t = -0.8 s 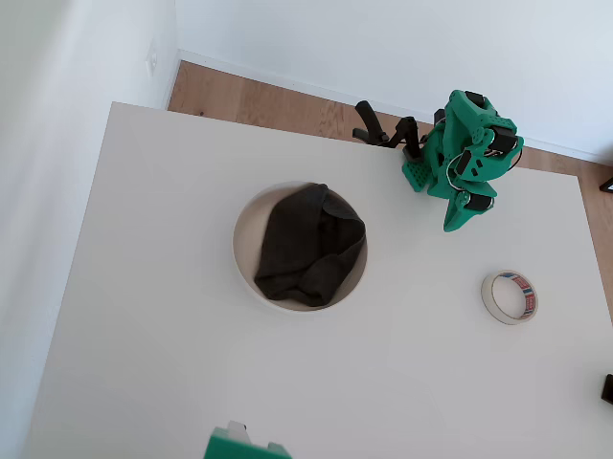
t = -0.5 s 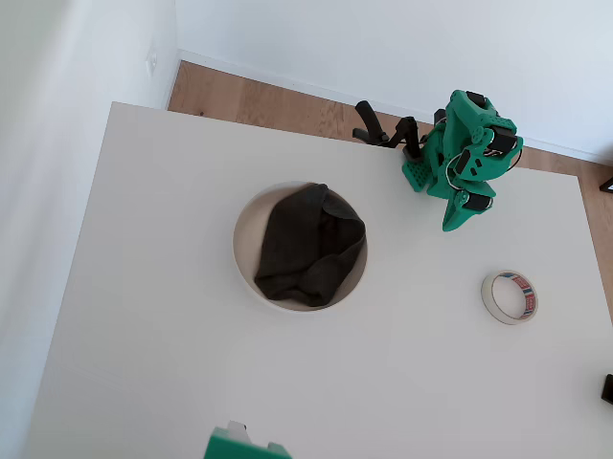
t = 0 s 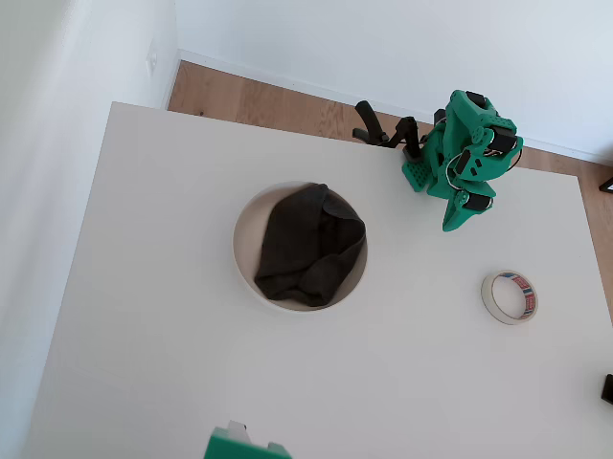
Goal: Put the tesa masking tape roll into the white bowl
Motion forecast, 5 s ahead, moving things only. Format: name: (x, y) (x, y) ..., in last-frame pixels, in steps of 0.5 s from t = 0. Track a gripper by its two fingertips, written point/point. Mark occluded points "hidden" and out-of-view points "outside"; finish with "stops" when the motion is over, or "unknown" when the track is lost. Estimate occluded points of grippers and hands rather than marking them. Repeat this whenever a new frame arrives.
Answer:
masking tape roll: (510, 297) (510, 297) (510, 297) (510, 297) (510, 297) (510, 297) (509, 296) (511, 290) (520, 282) (530, 274) (470, 248)
gripper: (444, 231)/(444, 231) (466, 249)/(466, 249) (500, 265)/(503, 270) (489, 274)/(497, 287) (490, 273)/(496, 286) (491, 271)/(499, 286) (494, 262)/(501, 277) (495, 257)/(500, 269) (498, 254)/(500, 258) (512, 253)/(514, 256) (506, 229)/(508, 230)

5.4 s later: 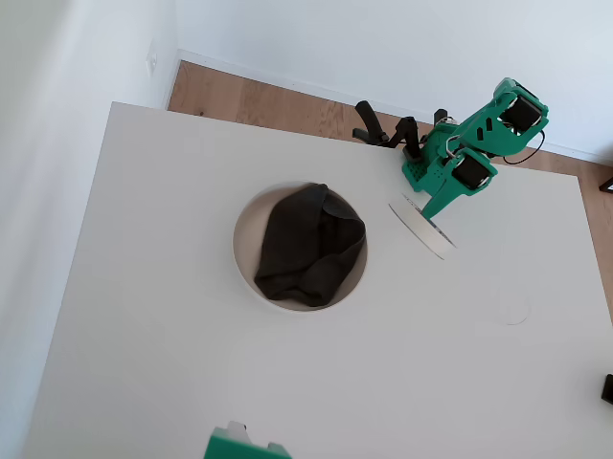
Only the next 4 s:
masking tape roll: (422, 227) (357, 238) (293, 256) (278, 261) stops
gripper: (411, 221)/(412, 221) (328, 229)/(326, 229) (317, 239)/(313, 240) (315, 237)/(314, 238) (373, 245)/(373, 245) (492, 229)/(492, 229) (467, 227)/(467, 227) (451, 230)/(451, 230) (446, 231)/(446, 231)

